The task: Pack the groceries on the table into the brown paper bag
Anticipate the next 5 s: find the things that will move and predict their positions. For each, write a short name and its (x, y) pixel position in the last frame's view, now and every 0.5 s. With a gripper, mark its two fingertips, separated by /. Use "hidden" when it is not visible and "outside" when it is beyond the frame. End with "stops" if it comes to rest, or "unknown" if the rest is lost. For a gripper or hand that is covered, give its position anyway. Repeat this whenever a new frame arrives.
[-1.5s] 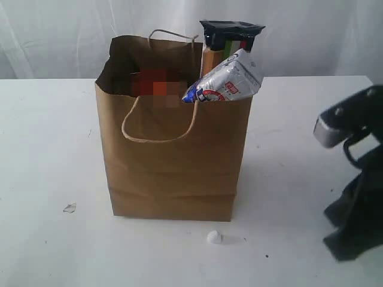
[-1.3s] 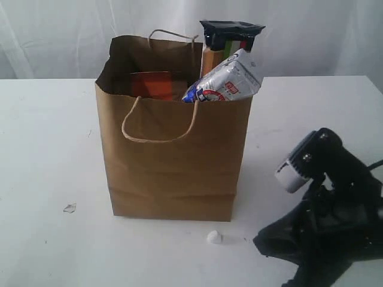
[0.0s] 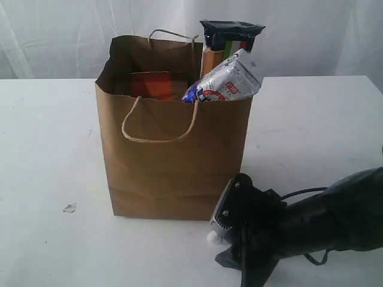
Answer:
small white garlic-like lump: (214, 237) (213, 238) (200, 227) (124, 202) (67, 103) hidden hidden hidden hidden hidden hidden
robot's right gripper: (219, 264)/(226, 242) (211, 252)/(219, 232) (200, 234)/(202, 231) (130, 222)/(131, 217) (43, 72)/(46, 67) (57, 4)/(59, 1) (151, 21)/(156, 17) (153, 24)/(175, 11) outside outside outside

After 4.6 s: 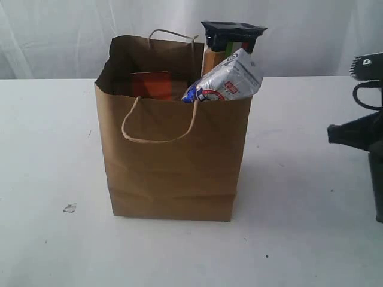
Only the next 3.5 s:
robot's right gripper: outside (376, 112)/(376, 112) (346, 64)/(346, 64) (352, 50)/(352, 50) outside outside outside outside

